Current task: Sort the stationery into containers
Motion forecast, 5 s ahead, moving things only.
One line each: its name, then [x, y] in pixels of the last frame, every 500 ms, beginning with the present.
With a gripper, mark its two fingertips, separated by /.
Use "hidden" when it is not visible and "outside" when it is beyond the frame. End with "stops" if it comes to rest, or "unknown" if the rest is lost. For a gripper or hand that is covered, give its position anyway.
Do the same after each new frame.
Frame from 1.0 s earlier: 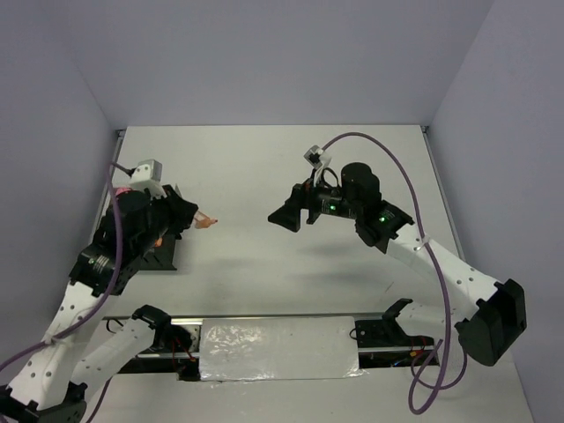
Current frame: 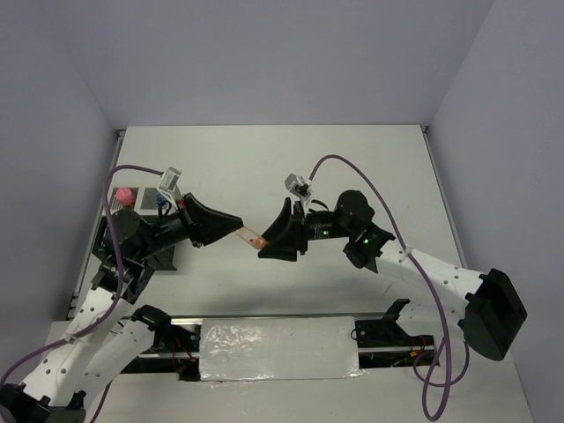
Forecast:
orange translucent highlighter: [250, 237] [250, 236] [249, 236] [248, 234] [244, 229] [230, 221] [227, 224] [223, 228] [221, 237] [196, 233] [157, 225]
robot's left gripper: [241, 220]/[242, 222] [239, 219]/[241, 221] [236, 219]/[237, 221] [235, 219]/[236, 221] [231, 214]/[232, 217] [217, 196]/[218, 200] [219, 199]/[221, 202] [221, 215]/[222, 218] [214, 216]/[216, 218] [200, 214]/[203, 214] [107, 208]/[112, 205]
robot's right gripper: [258, 254]/[256, 242] [257, 250]/[257, 246] [260, 251]/[260, 247] [261, 251]/[261, 247] [252, 244]/[252, 240] [230, 235]/[230, 232] [214, 249]/[214, 247] [230, 243]/[231, 239] [226, 241]/[226, 237] [240, 218]/[242, 197] [271, 233]/[278, 211]

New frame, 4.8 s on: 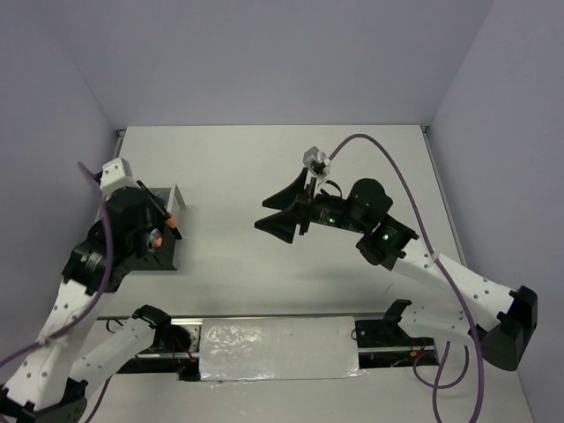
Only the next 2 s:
orange translucent highlighter: [169, 220] [143, 231] [122, 241] [122, 241] hidden
robot's left gripper: [155, 201]/[160, 199] [87, 218]/[92, 214] [83, 228]/[105, 208] [104, 216]/[134, 197] [117, 246]/[151, 236]
robot's right gripper: [255, 222]/[262, 203] [281, 243]/[289, 219] [286, 248]/[292, 222] [321, 220]/[344, 199] [414, 228]/[444, 221]

